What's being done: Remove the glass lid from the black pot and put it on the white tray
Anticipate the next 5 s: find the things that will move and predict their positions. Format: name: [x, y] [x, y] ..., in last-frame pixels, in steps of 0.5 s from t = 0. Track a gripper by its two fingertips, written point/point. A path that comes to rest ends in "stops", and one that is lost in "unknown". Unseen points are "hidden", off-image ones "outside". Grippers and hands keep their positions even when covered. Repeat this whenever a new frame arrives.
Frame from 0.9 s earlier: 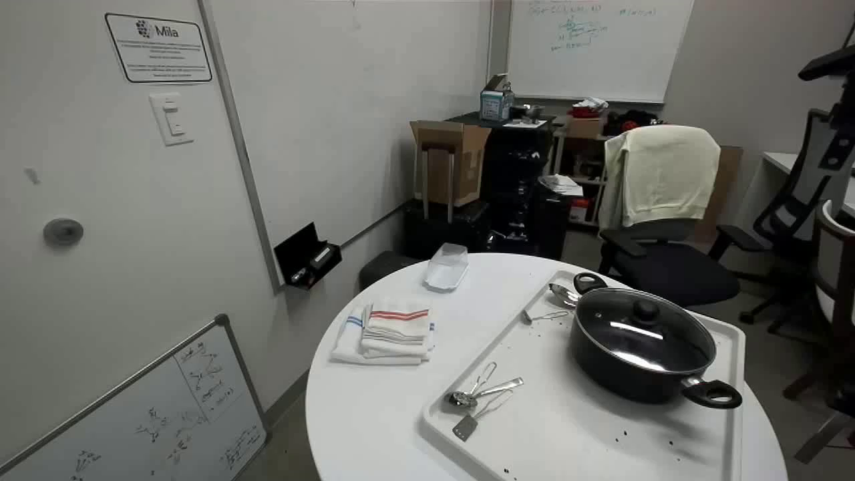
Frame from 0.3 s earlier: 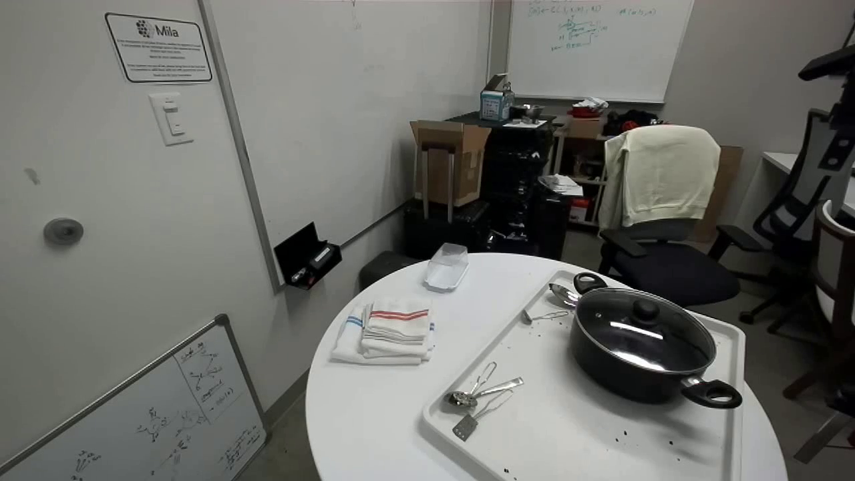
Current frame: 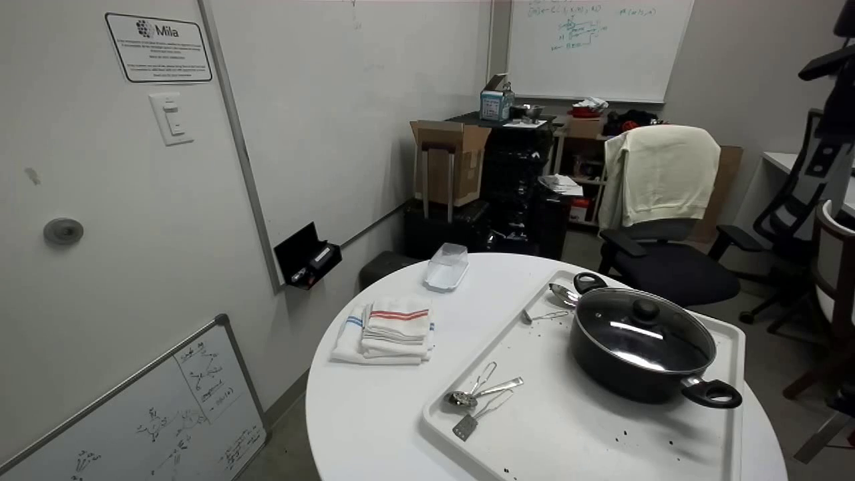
gripper: [827, 153]/[807, 178] [772, 185]/[752, 205] [732, 218]/[713, 237] [697, 249]/[679, 268] [668, 272]/[649, 291] [656, 290]/[638, 309] [657, 297]/[638, 317] [659, 297]/[640, 316] [651, 304]/[641, 315] [651, 304]/[641, 315] [656, 293]/[646, 303]

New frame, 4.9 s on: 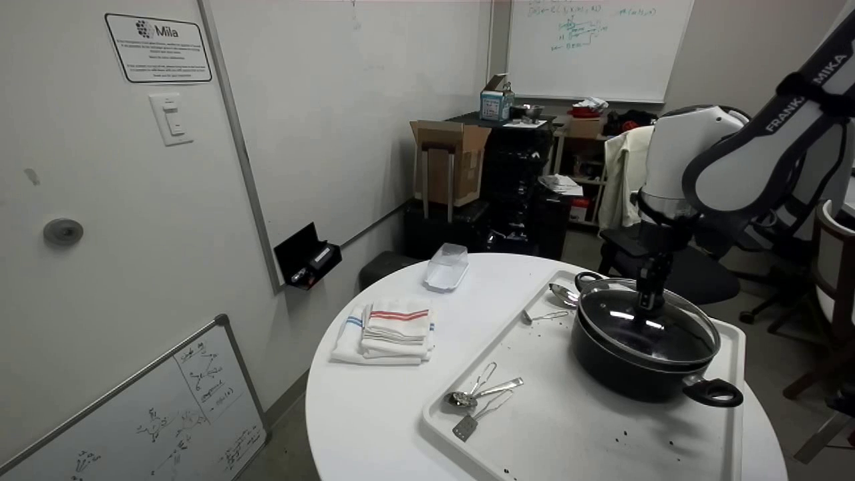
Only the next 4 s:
glass lid with black knob: [649, 319] [652, 319] [651, 335] [646, 375] [637, 413] [624, 440] [609, 447] stops
gripper: [654, 295]/[645, 306] [660, 286]/[652, 297] [650, 303]/[648, 318] [639, 338]/[644, 362] [630, 374]/[639, 402] [615, 402]/[621, 431] [601, 412]/[607, 440] [606, 421]/[611, 448] [609, 417]/[618, 454]

